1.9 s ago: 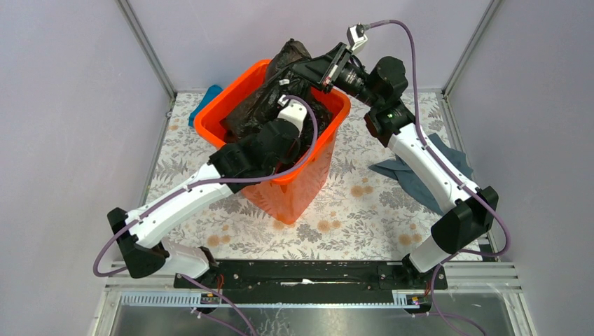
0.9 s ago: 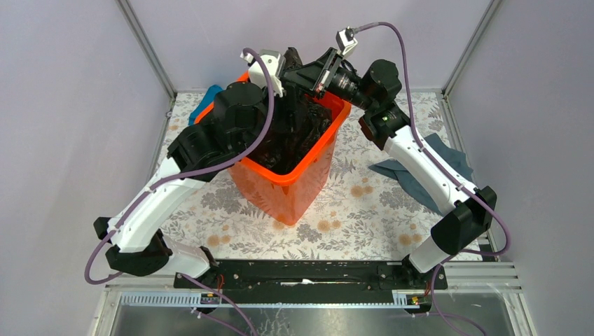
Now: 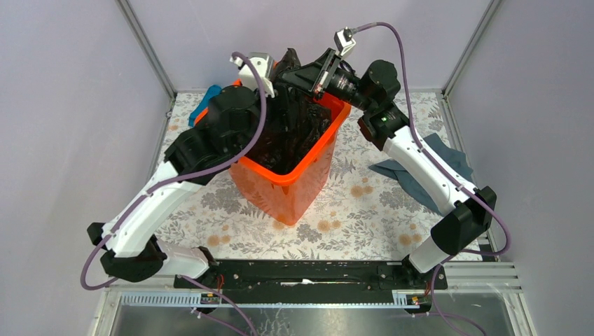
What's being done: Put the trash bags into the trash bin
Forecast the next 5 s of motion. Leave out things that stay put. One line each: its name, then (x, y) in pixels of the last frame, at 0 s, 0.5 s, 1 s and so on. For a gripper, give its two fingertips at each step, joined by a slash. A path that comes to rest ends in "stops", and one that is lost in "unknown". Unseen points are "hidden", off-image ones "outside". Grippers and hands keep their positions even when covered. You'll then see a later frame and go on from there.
black trash bag: (286, 116) (284, 120) (278, 118) (270, 117) (257, 120) (258, 120) (262, 119) (265, 126) (266, 142) (279, 139) (282, 137)
robot's left gripper: (279, 101)/(296, 104) (268, 106)/(268, 106) (249, 109)/(249, 109) (233, 102)/(233, 102) (182, 107)/(182, 107) (173, 107)/(173, 107) (188, 107)/(188, 107) (189, 130)/(189, 130) (198, 162)/(198, 162) (231, 161)/(233, 161) (210, 173)/(236, 168)
robot's right gripper: (279, 75)/(279, 75) (285, 78)/(288, 83) (293, 107)/(307, 98) (284, 112)/(299, 105) (298, 87)/(319, 83) (279, 114)/(296, 114) (298, 101)/(298, 101) (339, 136)/(339, 136) (328, 167)/(328, 167) (338, 141)/(338, 141) (353, 143)/(356, 142)

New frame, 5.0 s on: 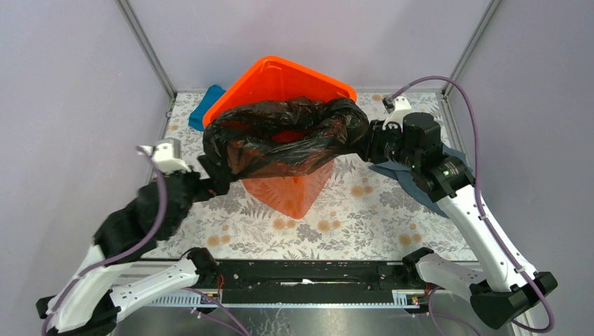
black trash bag: (282, 136) (288, 136) (291, 136) (291, 136) (282, 135) (280, 133) (283, 126) (283, 119) stops
robot's left gripper: (202, 172)/(230, 167) (202, 121)/(239, 121) (206, 115)/(239, 117) (203, 118)/(218, 118) (212, 109)/(217, 108) (209, 110)/(211, 110) (196, 128)/(198, 128) (201, 129)/(205, 127) (207, 132)/(212, 130) stops
robot's right gripper: (352, 145)/(358, 144) (355, 115)/(383, 106) (338, 103)/(358, 93) (340, 94)/(353, 85) (334, 102)/(347, 92) (348, 94)/(348, 94) (372, 96)/(372, 96) (369, 82)/(372, 82) (365, 85)/(395, 86) (352, 111)/(369, 122) (347, 117)/(349, 128)

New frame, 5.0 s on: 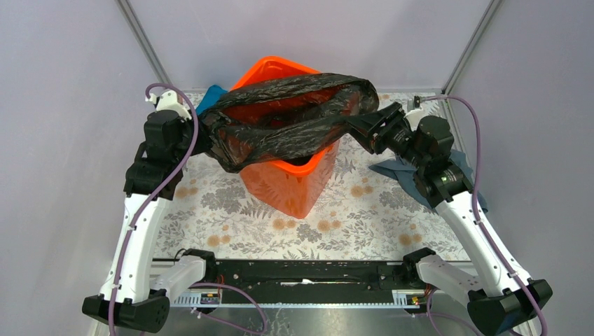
black trash bag: (284, 119) (289, 122) (291, 123) (293, 122) (293, 124) (288, 129) (290, 130) (289, 130) (290, 129) (294, 123) (299, 116)
robot's left gripper: (208, 133)/(213, 131) (197, 133)/(212, 128) (197, 125)/(202, 123) (192, 117)/(192, 117) (180, 102)/(180, 102) (151, 115)/(160, 111) (181, 144)/(202, 131) (195, 161)/(208, 145) (209, 148)/(210, 146) (215, 119)/(215, 119) (234, 96)/(234, 96)
robot's right gripper: (347, 117)/(349, 128) (351, 129)/(351, 129) (352, 140)/(352, 140) (353, 154)/(353, 154) (357, 166)/(357, 166) (356, 170)/(360, 171) (348, 165)/(355, 174) (351, 164)/(351, 182) (352, 156)/(348, 176) (343, 155)/(342, 163) (341, 135)/(341, 135)

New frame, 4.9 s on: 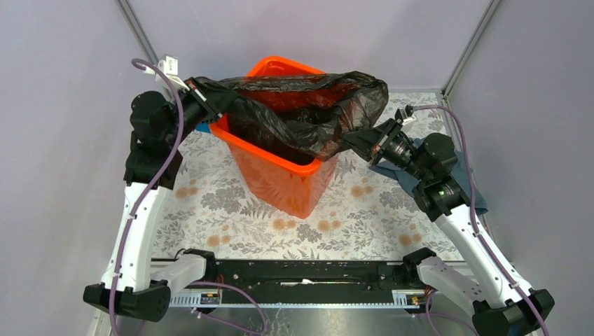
black trash bag: (303, 113) (283, 127) (287, 130) (291, 130) (289, 132) (289, 124) (288, 122) (288, 121) (288, 121) (298, 124) (341, 136)
orange trash bin: (286, 130) (286, 130) (286, 130) (286, 130) (286, 130) (289, 126) (291, 124) (291, 123) (291, 123) (303, 128) (332, 136)
robot's left gripper: (235, 92)/(235, 92) (214, 146)/(214, 146) (211, 156)/(211, 156) (203, 150)/(211, 146) (172, 150)/(199, 138) (189, 130)/(214, 121) (177, 129)/(207, 121) (206, 70)/(233, 63) (239, 84)/(260, 75) (248, 107)/(263, 96) (247, 113)/(268, 109)
robot's right gripper: (341, 135)/(341, 135) (330, 163)/(330, 163) (334, 173)/(334, 173) (346, 159)/(359, 159) (358, 146)/(376, 146) (345, 120)/(364, 124) (363, 96)/(385, 103) (363, 114)/(381, 118) (348, 114)/(357, 125) (345, 88)/(355, 102) (364, 90)/(379, 101)

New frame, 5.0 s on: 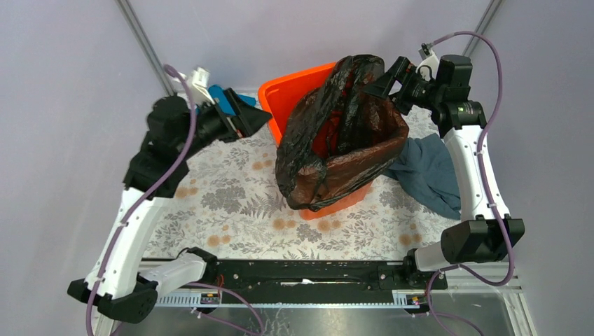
black trash bag: (341, 136) (339, 136) (339, 136) (339, 136) (339, 133) (330, 124) (327, 123) (326, 123) (323, 124) (324, 127) (312, 129)
orange trash bin: (332, 136) (332, 136) (332, 136) (332, 136) (331, 136) (331, 136) (331, 136) (330, 136) (328, 137) (328, 137) (314, 138)
robot's left gripper: (251, 120)/(271, 114) (310, 97)/(342, 108) (308, 103)/(327, 109) (311, 105)/(324, 109) (306, 99)/(306, 99) (259, 82)/(259, 82) (249, 84)/(249, 84) (256, 111)/(257, 110) (220, 126)/(238, 117) (233, 144)/(249, 137) (263, 158)/(270, 156)
robot's right gripper: (363, 89)/(378, 101) (365, 96)/(382, 105) (365, 98)/(382, 107) (365, 99)/(382, 107) (366, 99)/(383, 107) (366, 100)/(383, 107) (366, 99)/(383, 108) (364, 101)/(379, 110) (364, 106)/(377, 115) (363, 109)/(376, 117) (353, 120)/(365, 127)

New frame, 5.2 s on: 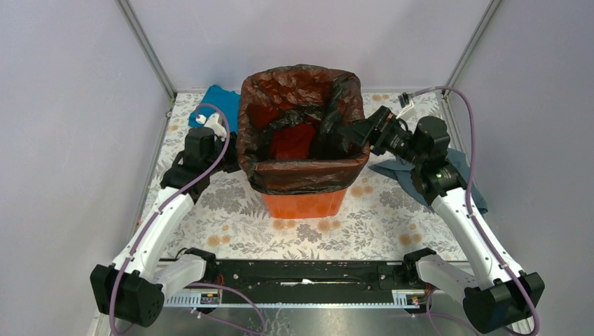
robot's left gripper: (251, 158)/(257, 156) (240, 153)/(252, 149) (259, 137)/(270, 130) (229, 136)/(246, 125) (214, 146)/(234, 135) (209, 149)/(232, 139) (202, 146)/(226, 136) (194, 146)/(220, 135) (202, 140)/(222, 129) (189, 143)/(212, 129) (231, 150)/(241, 142)
robot's right gripper: (338, 130)/(350, 137) (353, 113)/(371, 117) (343, 128)/(358, 133) (346, 129)/(366, 130) (393, 85)/(407, 96) (376, 93)/(374, 105) (372, 103)/(372, 104) (371, 113)/(371, 114) (371, 120)/(371, 121) (375, 119)/(383, 126) (353, 132)/(357, 136)

